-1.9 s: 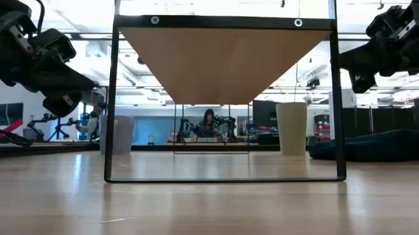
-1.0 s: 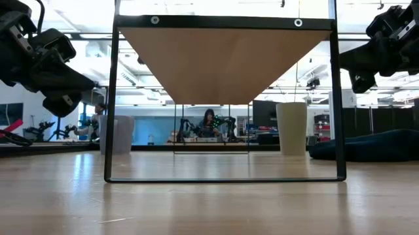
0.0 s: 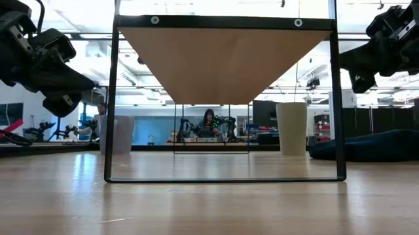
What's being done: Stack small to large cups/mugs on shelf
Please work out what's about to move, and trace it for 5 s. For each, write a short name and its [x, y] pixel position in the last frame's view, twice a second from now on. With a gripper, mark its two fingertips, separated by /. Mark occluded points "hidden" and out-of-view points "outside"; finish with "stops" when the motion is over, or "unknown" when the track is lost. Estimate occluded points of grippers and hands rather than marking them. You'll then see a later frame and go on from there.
robot's left gripper: [105, 109]/[105, 109] [105, 109]/[105, 109] [105, 109]/[105, 109] [106, 104]/[106, 104] [112, 57]/[112, 57] [111, 41]/[111, 41] [115, 42]/[115, 42] [117, 39]/[117, 39] [116, 28]/[116, 28] [102, 33]/[102, 33] [20, 29]/[20, 29]

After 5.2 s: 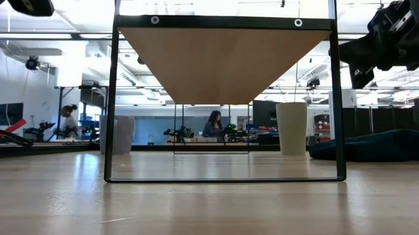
translucent blue cup: hidden hidden hidden hidden hidden hidden hidden hidden [91, 26] [166, 14] hidden
robot's left gripper: [6, 29]/[5, 28] outside outside outside outside outside outside outside [115, 10]/[115, 10] [172, 28]/[172, 28] [186, 44]/[186, 44]
robot's right gripper: [329, 56]/[329, 56] [329, 56]/[329, 56] [329, 57]/[329, 57] [329, 57]/[329, 57] [329, 57]/[329, 57] [329, 57]/[329, 57] [329, 57]/[329, 57] [329, 56]/[329, 57] [324, 53]/[324, 54] [324, 53]/[324, 53] [323, 32]/[323, 33]

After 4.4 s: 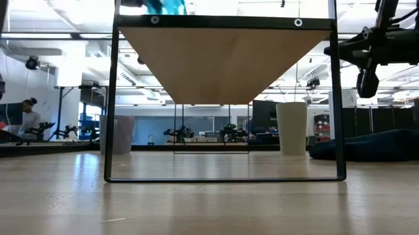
robot's left gripper: [164, 24]/[164, 24] [185, 42]/[185, 42] [189, 46]/[189, 46] [191, 45]/[191, 45] [193, 43]/[193, 43] [193, 49]/[193, 49] [197, 49]/[199, 47] [200, 48]/[203, 45] [196, 43]/[199, 39] [161, 30]/[164, 26] [157, 44]/[159, 39]
robot's right gripper: [324, 53]/[324, 53] [323, 37]/[323, 37] outside [259, 25]/[259, 25] [239, 54]/[239, 54] [227, 67]/[227, 67] [233, 67]/[233, 67] [233, 68]/[233, 69] [234, 69]/[234, 69] [240, 71]/[240, 71] [296, 64]/[296, 64]

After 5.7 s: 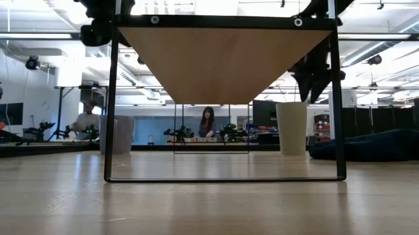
tall beige cup: [292, 129] [287, 128] [287, 128] [287, 128] [302, 111] [281, 38] [246, 8] [221, 10] [215, 18] [218, 26] [217, 31]
robot's left gripper: [138, 54]/[141, 49] [132, 70]/[135, 66] [133, 70]/[136, 65] [133, 70]/[135, 66] [133, 70]/[135, 66] [133, 71]/[135, 66] [154, 58]/[157, 52] [168, 56]/[170, 50] [183, 56]/[186, 49] [191, 61]/[194, 54] [200, 60]/[202, 53]
robot's right gripper: [307, 101]/[314, 102] [303, 99]/[309, 100] [295, 103]/[301, 104] [296, 113]/[301, 113] [312, 95]/[312, 95] [301, 32]/[301, 32] [259, 24]/[259, 24] [233, 22]/[233, 22] [226, 30]/[226, 30] [226, 36]/[226, 36] [226, 37]/[226, 37]

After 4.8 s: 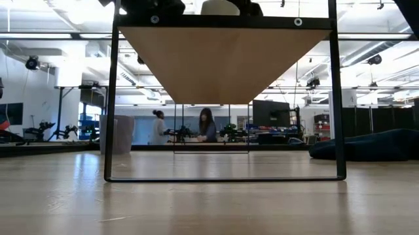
tall beige cup: [219, 28] [215, 34] stops
robot's left gripper: [198, 56]/[201, 49] [200, 61]/[203, 54] [198, 65]/[201, 58] [191, 60]/[193, 54] [190, 60]/[193, 54] [190, 61]/[193, 55] [195, 56]/[198, 50] [172, 57]/[174, 50] [150, 17]/[149, 8] [125, 49]/[128, 43] [105, 73]/[110, 71]
robot's right gripper: [226, 36]/[226, 36] [223, 35]/[225, 36] [224, 30]/[228, 34] [244, 25]/[247, 29] [249, 36]/[251, 38] [232, 29]/[235, 32] [249, 36]/[251, 38] [273, 1]/[275, 5] outside [336, 13]/[339, 17] [332, 9]/[338, 16]

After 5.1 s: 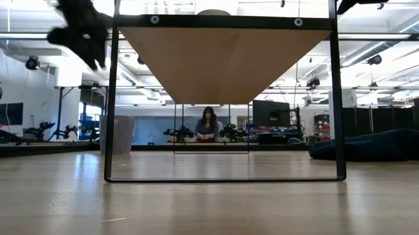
lavender mug: [117, 134] [117, 134] [117, 134] [113, 134] [109, 134] [104, 134] [98, 133] [98, 133] [101, 133] stops
robot's left gripper: [107, 78]/[114, 77] [107, 95]/[115, 94] [108, 112]/[116, 112] [112, 121]/[120, 120] [115, 125]/[117, 125] [114, 123]/[114, 123] [119, 121]/[119, 121] [123, 120]/[123, 120] [128, 119]/[126, 119] [117, 111]/[123, 111] [98, 106]/[109, 104]
robot's right gripper: [331, 9]/[338, 16] [331, 8]/[338, 17] [330, 9]/[337, 17] [327, 10]/[335, 18] [327, 10]/[335, 18] [327, 10]/[335, 18] [329, 12]/[337, 19] [331, 13]/[339, 20] [332, 13]/[339, 20] [331, 13]/[339, 20] [328, 18]/[335, 24]

